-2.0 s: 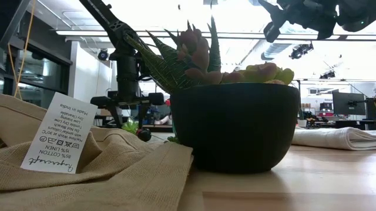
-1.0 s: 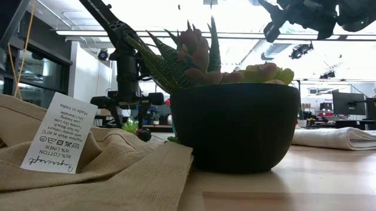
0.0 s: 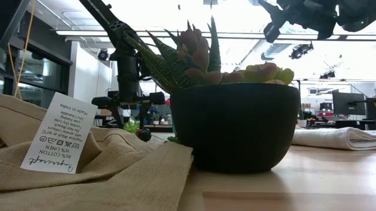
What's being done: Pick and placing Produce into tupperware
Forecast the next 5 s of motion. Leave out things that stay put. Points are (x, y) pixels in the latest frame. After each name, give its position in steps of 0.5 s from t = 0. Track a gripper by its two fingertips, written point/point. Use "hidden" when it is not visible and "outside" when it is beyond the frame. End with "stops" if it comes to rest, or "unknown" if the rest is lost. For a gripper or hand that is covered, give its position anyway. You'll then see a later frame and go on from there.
robot's left gripper: (125, 132)/(140, 130) (130, 129)/(144, 127) (140, 104)/(152, 102) (169, 73)/(179, 68) (191, 72)/(200, 66) (198, 91)/(208, 85) (201, 93)/(211, 86) (200, 94)/(211, 87) (198, 94)/(211, 86) (194, 84)/(202, 77) (171, 47)/(175, 42)

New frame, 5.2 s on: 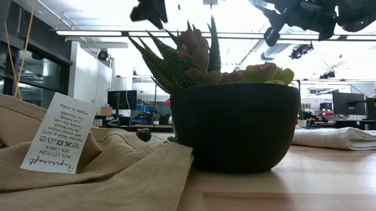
robot's left gripper: (161, 30)/(165, 24) (140, 5)/outside (134, 27)/(135, 18) (134, 17)/(134, 8) (114, 31)/(114, 22) (101, 74)/(101, 65) (118, 90)/(115, 84) (129, 106)/(125, 103) (131, 122)/(127, 121) (139, 115)/(132, 113) (145, 114)/(139, 114)
robot's right gripper: outside/(257, 6) (250, 3)/(248, 9) (245, 0)/(244, 7) outside/(242, 5) outside/(242, 5) (243, 1)/(242, 7) (243, 3)/(242, 9) stops

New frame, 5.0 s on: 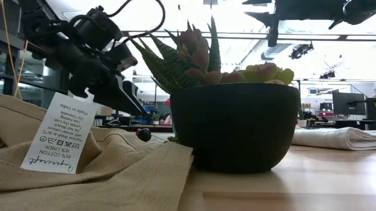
robot's left gripper: (145, 114)/(139, 114) (147, 129)/(140, 129) (147, 134)/(140, 134) (149, 136)/(143, 137) (149, 137)/(143, 137) (149, 137)/(143, 137) (147, 137)/(143, 137) (146, 137)/(143, 136) (167, 116)/(164, 113) (190, 86)/(188, 82) (200, 56)/(200, 52)
robot's right gripper: (242, 5)/(242, 11) (242, 5)/(242, 11) (242, 5)/(242, 12) (242, 6)/(242, 12) (242, 6)/(242, 13) (242, 6)/(242, 13) (242, 6)/(241, 12) (242, 5)/(241, 12) (242, 5)/(241, 12) (243, 0)/(242, 7) outside

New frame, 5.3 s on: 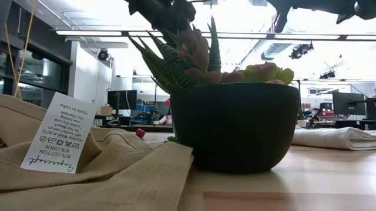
robot's left gripper: (198, 54)/(199, 51) (198, 76)/(200, 73) (198, 93)/(200, 92) (193, 99)/(194, 98) (195, 104)/(195, 104) (196, 104)/(195, 104) (197, 96)/(197, 95) (180, 71)/(180, 69) (169, 43)/(169, 40) (148, 38)/(148, 35) (130, 78)/(130, 75)
robot's right gripper: outside outside outside outside outside outside outside outside outside outside outside/(253, 4)

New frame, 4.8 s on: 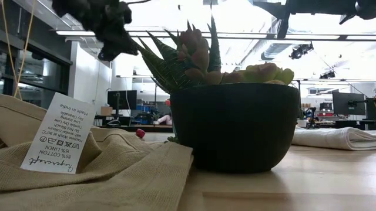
robot's left gripper: (137, 53)/(137, 50) (118, 104)/(118, 102) (127, 108)/(126, 107) (131, 121)/(128, 119) (135, 127)/(134, 123) (142, 124)/(140, 121) (142, 124)/(140, 121) (133, 101)/(132, 94) (128, 90)/(128, 87) (119, 98)/(119, 96) (126, 104)/(126, 104)
robot's right gripper: outside/(254, 2) (249, 4)/(248, 10) (247, 7)/(246, 13) (247, 7)/(246, 13) (247, 7)/(246, 13) (246, 8)/(246, 14) (246, 8)/(246, 15) (247, 7)/(246, 14) (246, 14)/(246, 21) stops

